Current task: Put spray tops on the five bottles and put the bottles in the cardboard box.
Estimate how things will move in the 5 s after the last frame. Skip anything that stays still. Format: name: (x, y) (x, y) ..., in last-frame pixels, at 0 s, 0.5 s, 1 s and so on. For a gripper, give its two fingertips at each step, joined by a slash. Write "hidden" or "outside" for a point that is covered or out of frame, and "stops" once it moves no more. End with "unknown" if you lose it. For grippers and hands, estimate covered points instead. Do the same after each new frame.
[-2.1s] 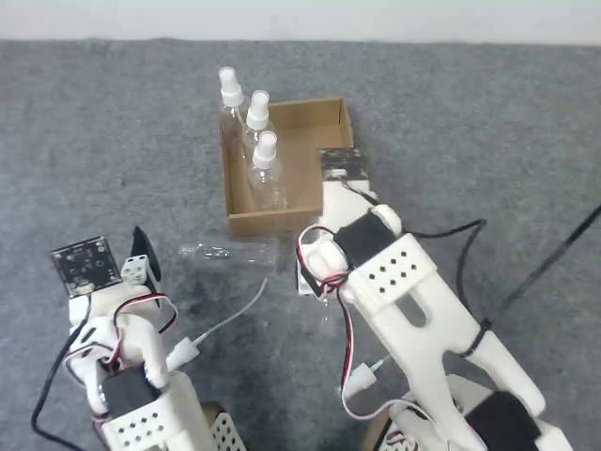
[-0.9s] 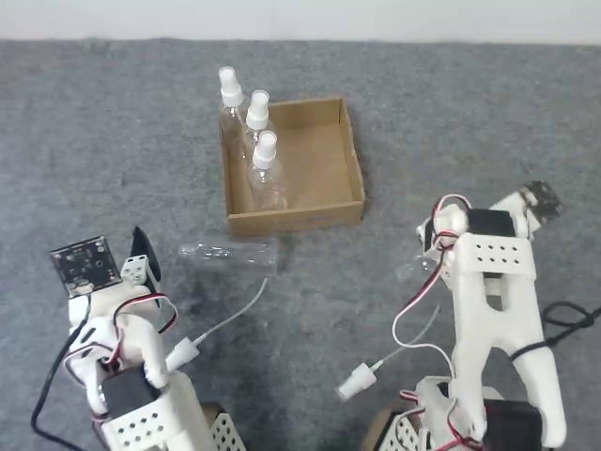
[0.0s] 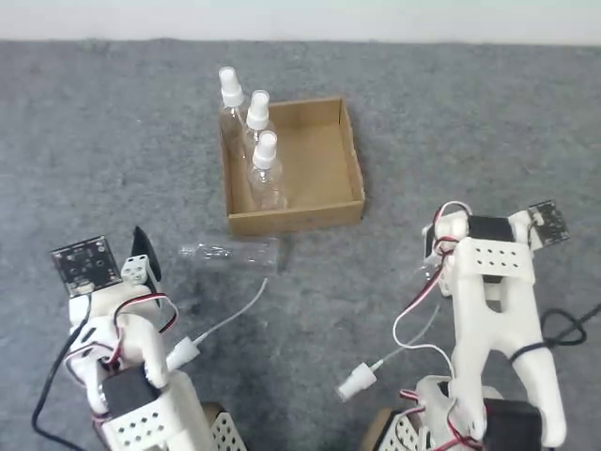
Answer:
clear plastic bottle: (448, 260) (423, 267) (408, 271) (408, 271) (408, 271) (408, 271) (408, 271) (408, 271) (408, 271) hidden hidden
right gripper: (448, 241)/(454, 276) (434, 245)/(439, 284) (431, 242)/(443, 283) (424, 241)/(451, 276) (421, 246)/(456, 266) (419, 256)/(458, 253) (416, 268)/(454, 240) (404, 286)/(428, 247) (406, 290)/(412, 249) (407, 289)/(406, 253) (403, 286)/(411, 254)

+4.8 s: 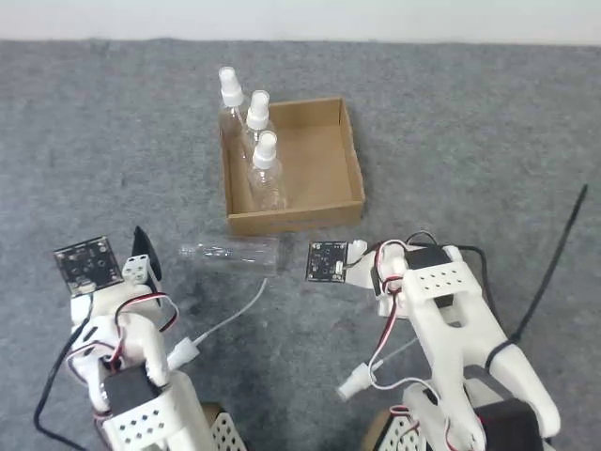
left gripper: (100, 241)/(138, 225) (100, 241)/(138, 225) (100, 241)/(138, 225) (100, 241)/(138, 225) (100, 241)/(138, 225) (100, 241)/(138, 225) (100, 241)/(138, 225) (100, 241)/(138, 225) (100, 241)/(138, 225) (116, 240)/(154, 231) (176, 242)/(213, 246)
right gripper: (407, 288)/(406, 254) (396, 283)/(418, 256) (395, 280)/(420, 256) (405, 283)/(423, 254) (412, 283)/(426, 252) (397, 277)/(419, 248) (352, 280)/(381, 249) (322, 281)/(355, 251) (338, 268)/(374, 244) (370, 247)/(411, 231) (420, 222)/(463, 219)

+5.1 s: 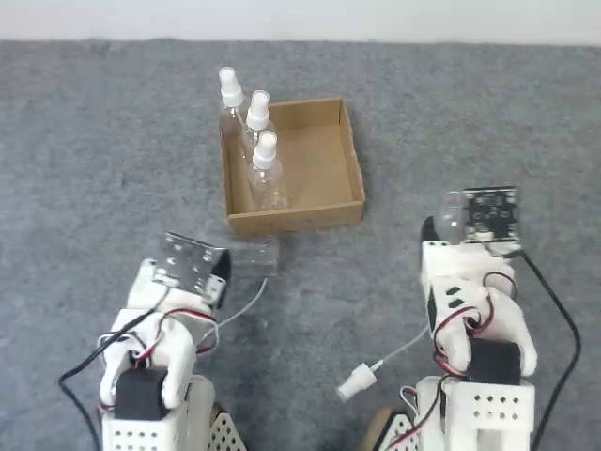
clear plastic bottle: (453, 224) (480, 222) (480, 222) (480, 222) (480, 222) (488, 223) stops
white spray top with tube: (380, 362) (380, 362) (380, 362) (380, 362) (380, 362) hidden hidden hidden (332, 261) (319, 248) (271, 216)
left gripper: (190, 242)/(227, 249) (269, 272)/(315, 302) (312, 302)/(346, 344) (339, 333)/(363, 375) (350, 355)/(368, 389) (349, 363)/(364, 386) (353, 368)/(363, 384) (336, 332)/(349, 348) (319, 295)/(334, 311) (300, 265)/(318, 279) (253, 235)/(278, 241)
right gripper: (431, 216)/(474, 217) (460, 210)/(502, 216) (460, 210)/(502, 216) (461, 210)/(503, 216) (461, 210)/(503, 216) (470, 211)/(511, 218) stops

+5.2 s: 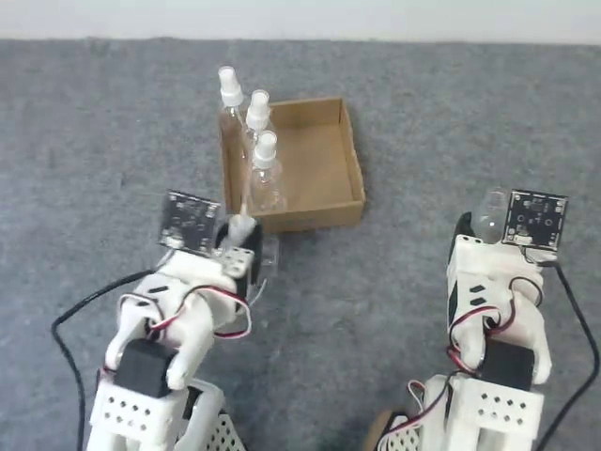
clear plastic bottle: (488, 223) (488, 223) (488, 223) (488, 223) (486, 223) (486, 223) (486, 223) (476, 224) stops
white spray top with tube: (244, 200) (177, 198) (121, 203) (106, 235) (100, 249) hidden hidden (85, 269) (88, 273) stops
left gripper: (227, 222)/(256, 224) (168, 223)/(197, 217) (119, 230)/(148, 218) (115, 257)/(139, 245) (109, 277)/(127, 262) (102, 285)/(111, 267) (103, 287)/(111, 267) (101, 290)/(109, 258) (90, 287)/(99, 242) (64, 284)/(86, 250) (52, 274)/(92, 267)
right gripper: (470, 211)/(511, 218) (470, 211)/(511, 218) (470, 211)/(511, 218) (469, 211)/(510, 218) (468, 211)/(509, 218) (468, 211)/(509, 218) (468, 211)/(509, 218) (456, 214)/(499, 218) stops

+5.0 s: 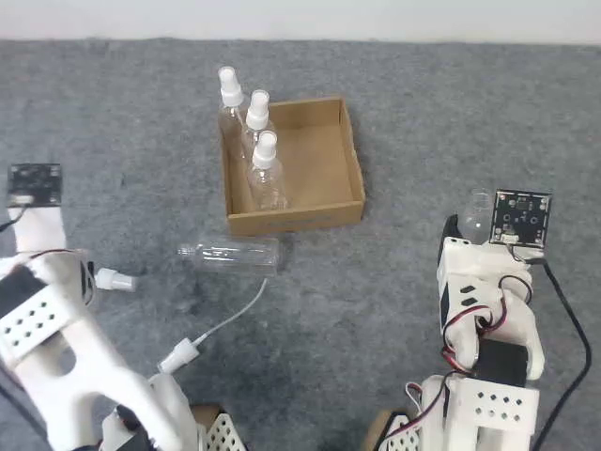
clear plastic bottle: (476, 224) (475, 223) (471, 222) (471, 222) (470, 222) (470, 222) (465, 221) (456, 221) (442, 221) (427, 222) (420, 223)
white spray top with tube: (88, 273) (88, 273) (88, 273) (89, 274) (90, 274) (95, 272) (100, 264) (100, 252) (95, 243) (96, 237) (105, 231)
left gripper: (52, 274)/(92, 267) (86, 266)/(122, 289) (98, 265)/(118, 299) (104, 265)/(122, 293) (111, 266)/(125, 288) (116, 259)/(131, 278) (115, 245)/(132, 262) (106, 230)/(127, 243) (96, 217)/(118, 221) (93, 202)/(116, 201) (100, 189)/(123, 184)
right gripper: (456, 214)/(499, 218) (456, 212)/(498, 217) (453, 212)/(495, 216) (451, 212)/(494, 216) (450, 212)/(493, 215) (450, 211)/(492, 215) (445, 211)/(487, 214) (436, 211)/(478, 213) (420, 212)/(463, 211) (404, 213)/(448, 209) (394, 213)/(442, 209)

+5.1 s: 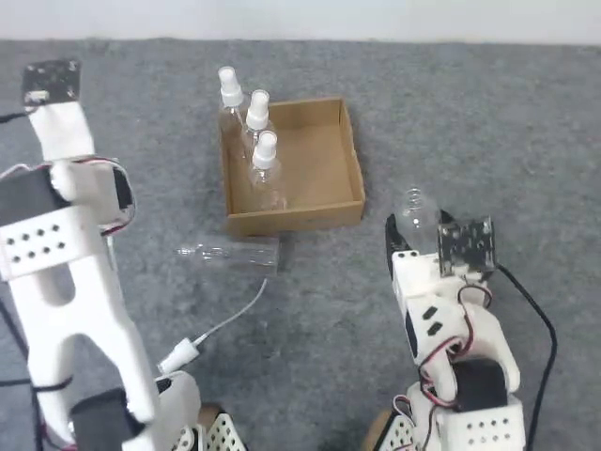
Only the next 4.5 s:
clear plastic bottle: (419, 224) (408, 230) (408, 230) (386, 236) (359, 247) (321, 258) (313, 264) (305, 270) stops
white spray top with tube: (107, 230) (136, 237) (153, 211) (153, 189) (154, 181) (155, 191) (165, 197) (175, 204) (177, 212) (181, 215)
left gripper: (101, 186)/(125, 180) (122, 181)/(146, 174) (116, 166)/(143, 154) (103, 153)/(130, 138) (97, 160)/(117, 140) (91, 183)/(106, 163) (102, 187)/(121, 168) (112, 192)/(137, 173) (117, 198)/(142, 178) (123, 199)/(147, 180)
right gripper: (393, 213)/(440, 209) (379, 217)/(426, 208) (379, 217)/(426, 208) (356, 225)/(403, 210) (328, 237)/(373, 218) (289, 252)/(329, 226) (279, 261)/(316, 232) (270, 271)/(303, 237) stops

